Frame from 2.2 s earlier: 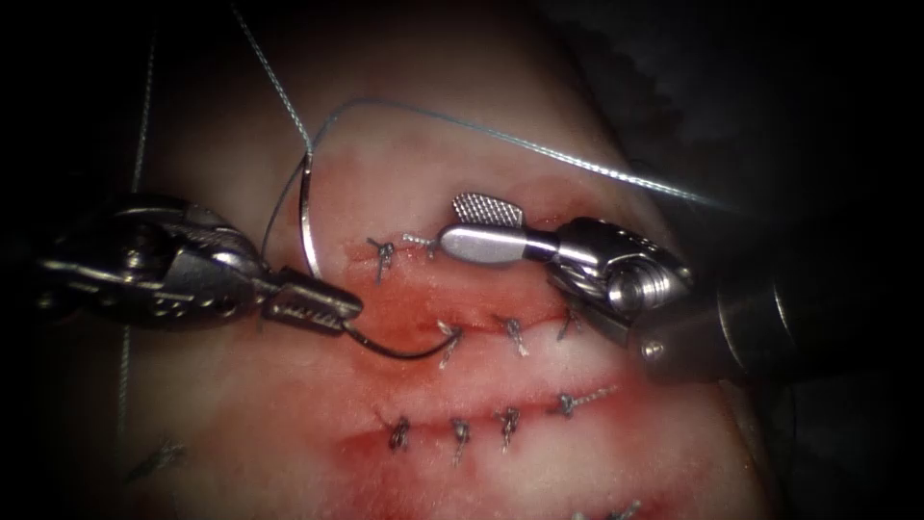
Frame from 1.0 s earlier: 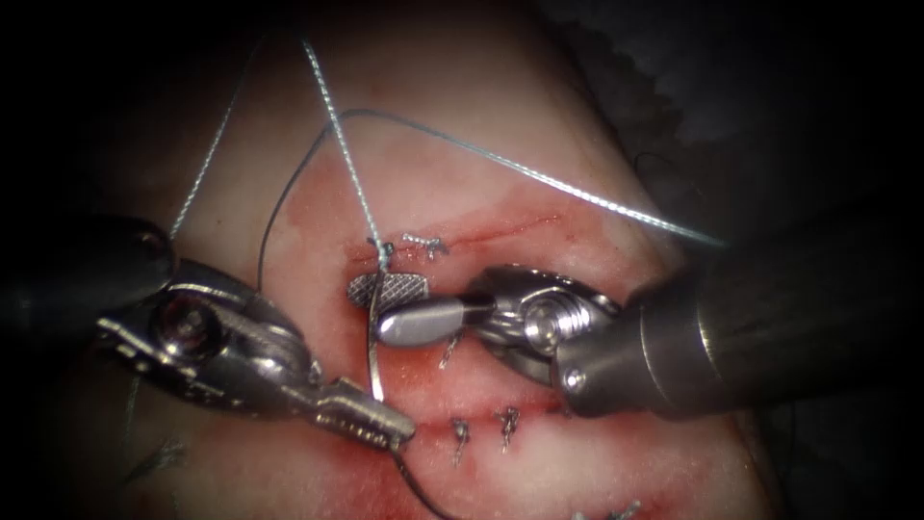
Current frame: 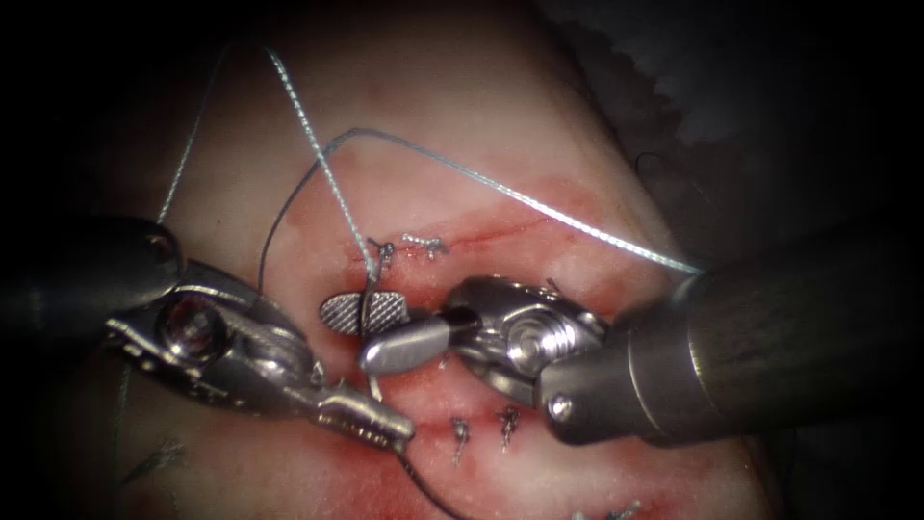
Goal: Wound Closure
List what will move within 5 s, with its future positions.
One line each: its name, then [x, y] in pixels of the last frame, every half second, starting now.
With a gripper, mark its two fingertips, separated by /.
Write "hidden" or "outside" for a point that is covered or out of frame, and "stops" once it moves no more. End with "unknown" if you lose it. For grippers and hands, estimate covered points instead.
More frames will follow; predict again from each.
curved suture needle: [387, 422] [387, 376] [426, 256] [416, 261] [405, 266] [396, 271] [384, 300] [387, 295] [406, 293] [477, 213] [506, 180]
blue braided suture thread: [338, 143] [332, 124] [325, 107] [312, 105] [299, 103] [288, 101] [321, 118] [329, 118] [300, 110] [307, 135] [349, 169]
left gripper: [414, 429]/[406, 446] [437, 365]/[351, 456] [365, 296]/[354, 253] [386, 302]/[377, 279] [407, 308]/[400, 305] [422, 316]/[417, 329] [403, 352]/[399, 363] [406, 348]/[401, 358] [436, 305]/[401, 319] [443, 232]/[426, 219] [451, 218]/[445, 202]
right gripper: [361, 358]/[319, 311] [332, 299]/[319, 286] [397, 178]/[403, 157] [387, 198]/[400, 151] [377, 218]/[397, 145] [371, 233]/[395, 140] [378, 228]/[404, 140] [384, 214]/[393, 185] [384, 192]/[390, 170] [458, 117]/[468, 94] [499, 85]/[506, 64]

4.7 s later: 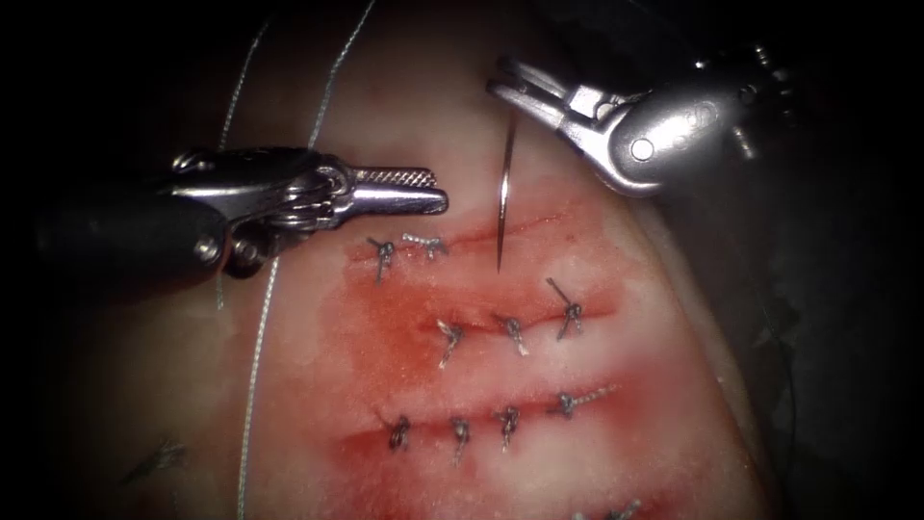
curved suture needle: [505, 181] [507, 179] [530, 174] [554, 170] [565, 162] [524, 141] [495, 130] [484, 134] [479, 144] [477, 151] [473, 159]
blue braided suture thread: [310, 144] [375, 185] [372, 186] [369, 187] [368, 188] [376, 190] [375, 190] [358, 188] [342, 178] [335, 166] [332, 159]
left gripper: [446, 202]/[436, 179] [455, 228]/[450, 217] [453, 227]/[449, 215] [451, 226]/[447, 213] [452, 227]/[449, 212] [465, 236]/[461, 219] [484, 243]/[478, 227] [509, 249]/[503, 238] [512, 268]/[505, 257] [510, 276]/[503, 265] [511, 277]/[504, 265]
right gripper: [488, 87]/[500, 64] [507, 84]/[511, 64] [523, 80]/[527, 59] [540, 77]/[542, 54] [547, 70]/[550, 48] [520, 53]/[528, 34] [499, 44]/[511, 28] [486, 49]/[502, 32] [472, 68]/[483, 50] [460, 84]/[469, 65] [453, 98]/[462, 78]

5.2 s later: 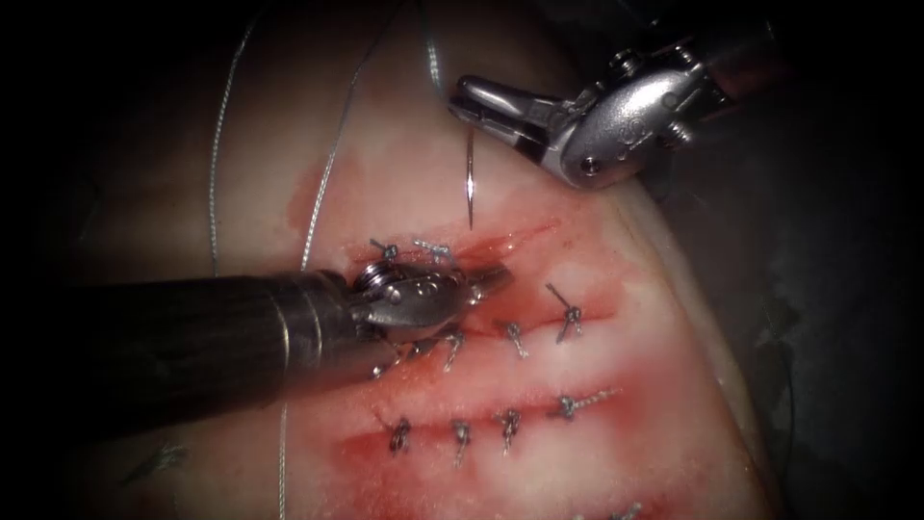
curved suture needle: [471, 163] [471, 170] [475, 173] [474, 173] [472, 177] [475, 181] [473, 188] [473, 187] [476, 176] [474, 179] [469, 194]
blue braided suture thread: [331, 157] [329, 156] [326, 156] [323, 156] [319, 159] [319, 161] [314, 170] [310, 175] [305, 191] [293, 202] [289, 214]
right gripper: [450, 104]/[461, 84] [450, 113]/[461, 92] [450, 114]/[459, 92] [449, 118]/[458, 97] [445, 125]/[453, 102] [446, 128]/[455, 106] [442, 142]/[449, 122] [439, 147]/[446, 127] [445, 159]/[450, 140] [442, 168]/[448, 149] [439, 191]/[443, 176]

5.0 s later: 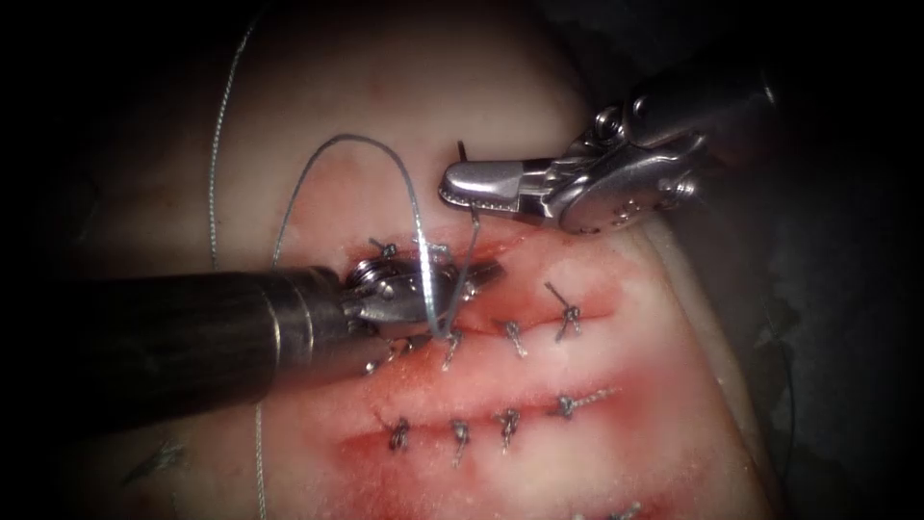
curved suture needle: [469, 194] [473, 183] [478, 172] [474, 180] [469, 191] [469, 191] [468, 192] [471, 191] [471, 194] [471, 198] [467, 205]
right gripper: [439, 191]/[443, 176] [443, 179]/[449, 164] [447, 167]/[454, 151] [443, 176]/[450, 160] [438, 188]/[445, 172] [437, 185]/[445, 170] [436, 189]/[444, 173] [441, 187]/[448, 171] [441, 191]/[448, 175] [440, 196]/[448, 180] [437, 206]/[443, 191]

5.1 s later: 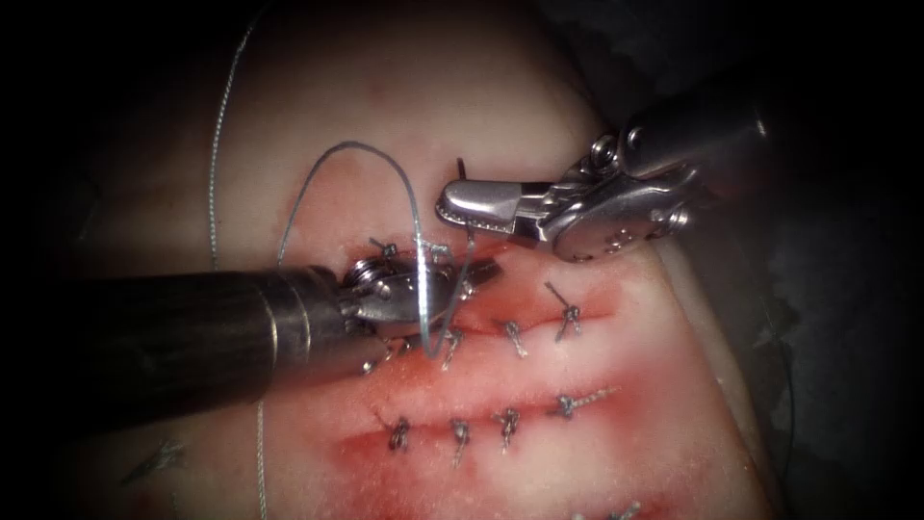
blue braided suture thread: [292, 221] [293, 225] [292, 211] [289, 207] [289, 207] [287, 208] [288, 214] [289, 218] [293, 202] [297, 185] [300, 171]
left gripper: [501, 272]/[494, 260] [501, 272]/[494, 260] [500, 273]/[493, 261] [500, 273]/[492, 261] [500, 273]/[492, 261] [500, 273]/[492, 261] [500, 273]/[492, 261] [498, 273]/[491, 261] [498, 281]/[491, 270] [497, 288]/[490, 276] [495, 289]/[488, 278]
right gripper: [436, 208]/[442, 194] [432, 220]/[438, 207] [443, 192]/[449, 177] [438, 188]/[445, 172] [433, 191]/[441, 175] [434, 191]/[442, 175] [435, 200]/[441, 185] [433, 213]/[439, 197] [437, 197]/[445, 179] [440, 179]/[448, 159] [439, 168]/[446, 147]

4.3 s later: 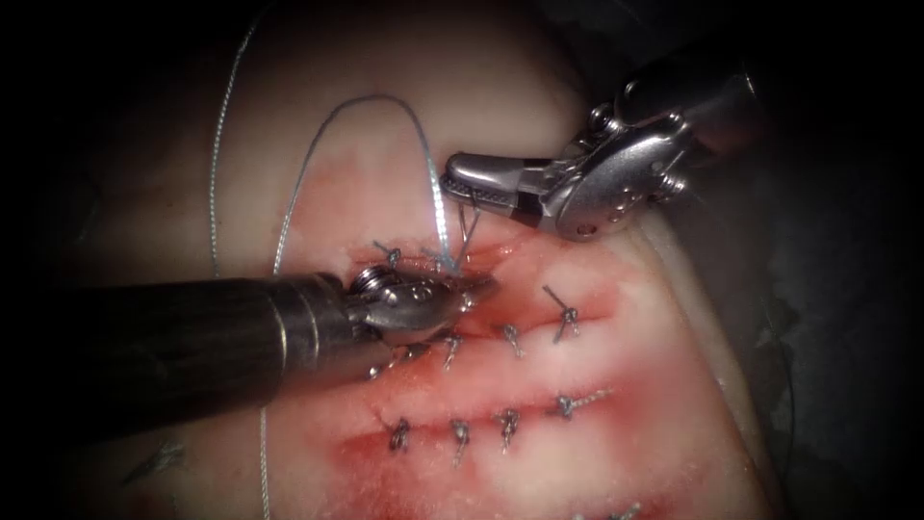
blue braided suture thread: [296, 191] [299, 177] [301, 163] [299, 158] [307, 155] [312, 157] [321, 160] [335, 165] [349, 170] stops
left gripper: [498, 287]/[491, 276] [496, 289]/[489, 277] [494, 290]/[487, 279] [506, 313]/[500, 301] [487, 311]/[481, 298] [473, 331]/[467, 320] [474, 333]/[470, 321] [470, 331]/[461, 311] [462, 334]/[448, 272] [483, 330]/[464, 249] [502, 313]/[493, 271]
right gripper: [440, 183]/[449, 163] [440, 172]/[447, 151] [439, 161]/[445, 140] [440, 153]/[445, 132] [445, 146]/[450, 124] [453, 130]/[458, 107] [455, 135]/[460, 113] [457, 137]/[461, 119] [461, 140]/[465, 124] stops

